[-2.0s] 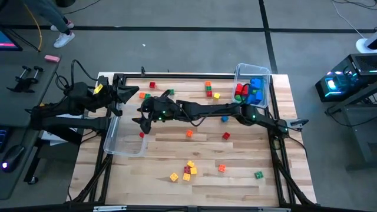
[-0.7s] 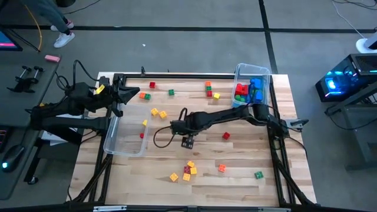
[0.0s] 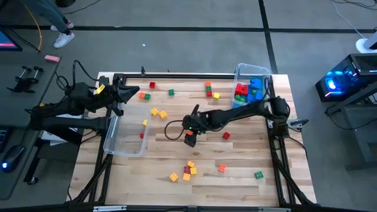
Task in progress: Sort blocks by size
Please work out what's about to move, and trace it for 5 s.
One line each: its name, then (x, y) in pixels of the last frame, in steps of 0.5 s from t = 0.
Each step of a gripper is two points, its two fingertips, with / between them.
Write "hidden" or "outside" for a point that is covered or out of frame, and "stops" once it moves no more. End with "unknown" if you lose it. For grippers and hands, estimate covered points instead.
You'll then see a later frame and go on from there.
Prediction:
orange block: (190, 133) (189, 135) (176, 130) (142, 113) (136, 126) (131, 147) stops
robot's left gripper: (140, 88)/(140, 88) (140, 88)/(140, 88) (119, 76)/(119, 76) (117, 78)/(117, 78) (121, 80)/(121, 80) (144, 89)/(144, 89) (182, 115)/(181, 120) (196, 147)/(192, 155) (200, 164)/(195, 171) (192, 161)/(188, 168) (194, 159)/(190, 165)
robot's right gripper: (185, 137)/(190, 127) (187, 140)/(191, 130) (177, 131)/(178, 126) (139, 115)/(141, 110) (138, 117)/(143, 105) (184, 133)/(185, 120) (212, 141)/(220, 134) (218, 140)/(226, 134) stops

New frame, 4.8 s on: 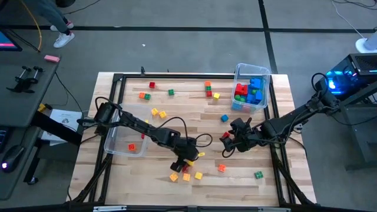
yellow-orange block: (190, 163) (191, 163) (192, 129) (161, 114) (140, 122) hidden hidden hidden (138, 125) stops
robot's left gripper: (193, 159)/(189, 166) (193, 160)/(190, 166) (192, 150)/(192, 152) (159, 104)/(160, 106) (134, 121)/(137, 125) (165, 130)/(163, 139) (191, 148)/(187, 156) (170, 162)/(166, 170) (177, 179)/(171, 186) (178, 179)/(172, 185) (180, 173)/(175, 180)
robot's right gripper: (220, 139)/(228, 132) (220, 138)/(228, 132) (220, 138)/(228, 131) (220, 137)/(228, 131) (220, 137)/(229, 130) (220, 137)/(229, 130) (220, 139)/(229, 132) (219, 141)/(226, 134) (207, 143)/(211, 138) stops

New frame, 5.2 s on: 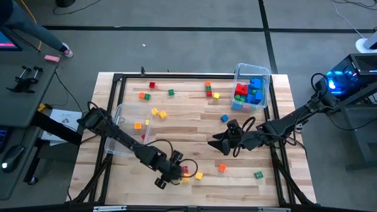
yellow block: hidden hidden hidden hidden hidden hidden (154, 126) (128, 117) (132, 143) stops
robot's left gripper: (179, 171)/(175, 178) (180, 166)/(177, 173) (177, 166)/(175, 174) (176, 167)/(174, 175) (176, 166)/(174, 174) (176, 167)/(175, 171) (156, 125)/(157, 129) (130, 115)/(133, 118) (135, 118)/(142, 125) (175, 131)/(176, 143) (192, 145)/(190, 156)

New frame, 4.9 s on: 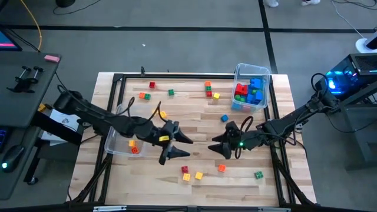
robot's left gripper: (193, 144)/(190, 155) (189, 153)/(186, 164) (195, 138)/(192, 149) (198, 125)/(195, 135) (187, 119)/(181, 128) (187, 117)/(180, 126) (189, 117)/(184, 126) stops
robot's right gripper: (208, 147)/(212, 140) (208, 149)/(212, 141) (208, 147)/(212, 139) (209, 151)/(212, 143) (206, 137)/(211, 134) (199, 147)/(205, 144) (200, 154)/(204, 150) (200, 155)/(204, 150) (200, 155)/(204, 150) (199, 157)/(203, 153) (198, 175)/(203, 163)

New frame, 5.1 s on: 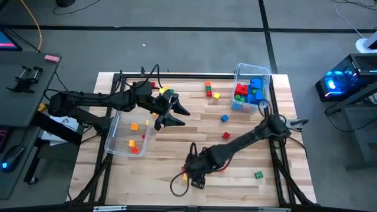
yellow block: hidden hidden hidden hidden hidden hidden (151, 116) (144, 116) (141, 117) (139, 125) (125, 150)
robot's left gripper: (190, 116)/(185, 124) (190, 116)/(185, 124) (190, 116)/(185, 124) (190, 115)/(185, 124) (188, 98)/(182, 108) (152, 80)/(142, 92) (129, 83)/(116, 96) (142, 84)/(130, 97) stops
robot's right gripper: (196, 178)/(201, 165) (198, 181)/(203, 168) (199, 180)/(204, 168) (196, 179)/(200, 166) (200, 174)/(201, 169) (185, 140)/(187, 135) (149, 121)/(152, 117) (139, 116)/(141, 112) (137, 118)/(139, 114) (136, 121)/(140, 112) (138, 120)/(142, 109)

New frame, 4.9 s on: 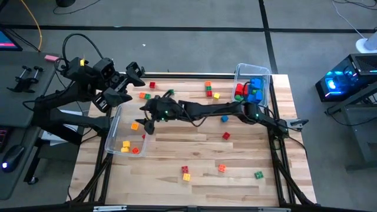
robot's left gripper: (144, 84)/(132, 97) (144, 83)/(133, 97) (159, 85)/(150, 98) (195, 103)/(189, 112) (201, 114)/(195, 120) (200, 109)/(195, 118) (183, 107)/(181, 118) (172, 112)/(169, 122) (176, 107)/(176, 115) (176, 110)/(177, 117) (176, 110)/(177, 118)
robot's right gripper: (135, 120)/(140, 109) (168, 132)/(170, 123) (198, 153)/(201, 145) (212, 166)/(217, 159) (214, 166)/(219, 159) (208, 164)/(213, 158) (205, 165)/(209, 159) (203, 164)/(207, 158) (220, 173)/(222, 164) (221, 175)/(223, 166) (218, 173)/(220, 164)

